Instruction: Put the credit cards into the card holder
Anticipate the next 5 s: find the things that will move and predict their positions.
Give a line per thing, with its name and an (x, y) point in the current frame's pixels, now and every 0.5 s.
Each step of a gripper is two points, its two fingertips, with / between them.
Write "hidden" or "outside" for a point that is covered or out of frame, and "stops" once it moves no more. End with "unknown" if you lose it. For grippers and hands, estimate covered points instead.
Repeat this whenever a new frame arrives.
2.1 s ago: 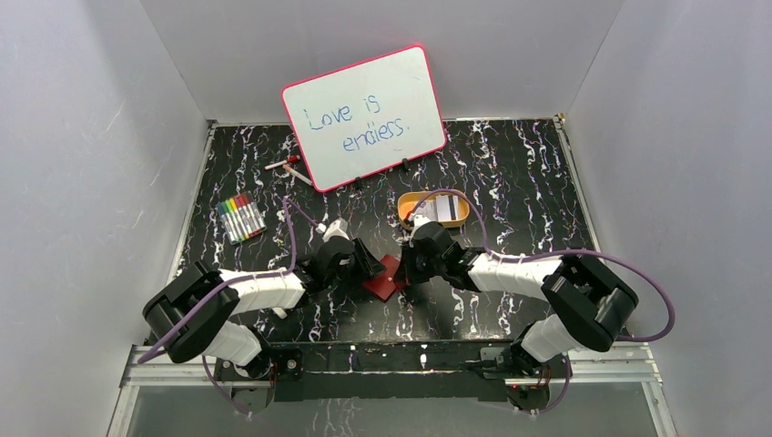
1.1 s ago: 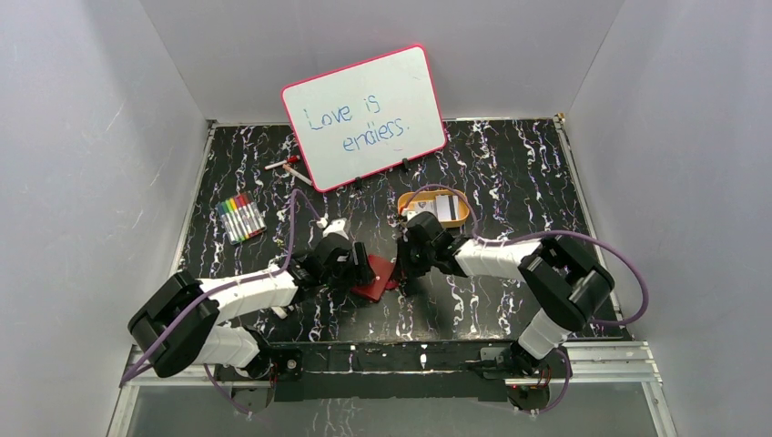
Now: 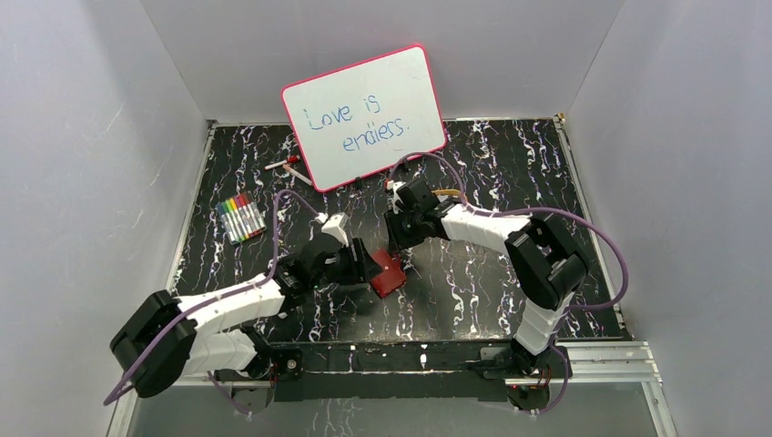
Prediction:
robot's right gripper: (390, 249)/(397, 246) (395, 240)/(404, 238) (390, 243)/(397, 241) (394, 249)/(398, 247) (394, 251)/(398, 249) (394, 250)/(398, 249) (394, 251)/(397, 250) (396, 252)/(396, 252) (394, 254)/(394, 254) (389, 257)/(389, 257) (387, 257)/(387, 257)

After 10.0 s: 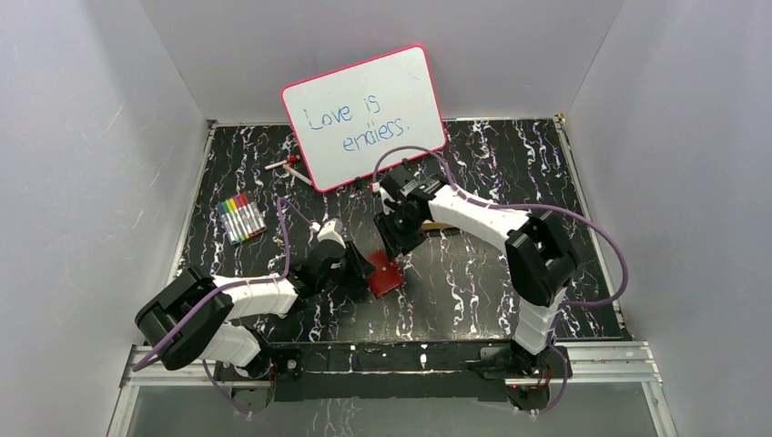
robot's right gripper: (389, 259)/(401, 254) (386, 264)/(396, 258) (388, 263)/(395, 260) (390, 261)/(391, 260) (386, 260)/(386, 260) (383, 266)/(383, 266) (382, 267)/(382, 267) (381, 268)/(381, 268) stops

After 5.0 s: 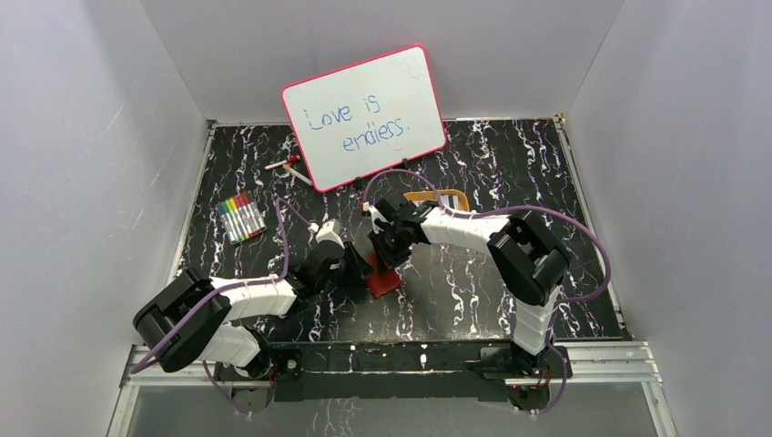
robot's right gripper: (380, 273)/(380, 273) (381, 271)/(381, 271) (381, 272)/(381, 272) (386, 265)/(390, 264) (373, 261)/(386, 254) (375, 261)/(387, 254) (384, 262)/(391, 258) (383, 263)/(393, 257) (386, 260)/(388, 258) (380, 255)/(387, 252) (381, 255)/(386, 252)

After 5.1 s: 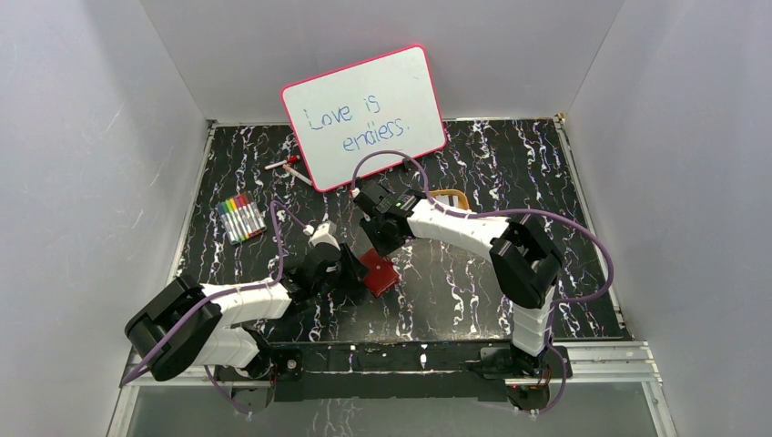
robot's right gripper: (381, 255)/(386, 252) (383, 257)/(387, 255) (385, 256)/(386, 256) (386, 256)/(388, 255) (386, 260)/(386, 260) (382, 257)/(382, 257) (380, 263)/(380, 263) stops

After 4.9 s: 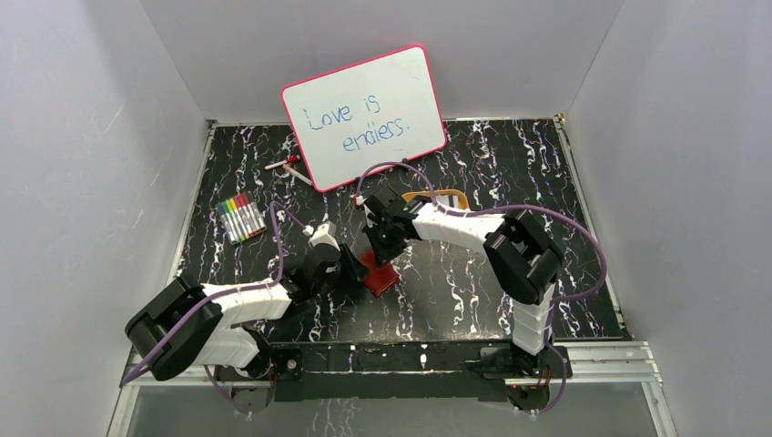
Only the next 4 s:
robot's left gripper: (360, 271)/(367, 268) (360, 271)/(367, 268) (361, 271)/(367, 268) (361, 271)/(367, 268) (361, 271)/(367, 269) (361, 271)/(366, 269) (357, 274)/(363, 273) (352, 274)/(362, 271) (331, 245)/(352, 237)
robot's right gripper: (378, 265)/(378, 265) (378, 265)/(378, 265) (378, 266)/(378, 266) (377, 266)/(377, 266) (377, 267)/(377, 267) (370, 274)/(370, 274) (364, 274)/(373, 270) (365, 258)/(379, 251) (412, 224)/(443, 216)

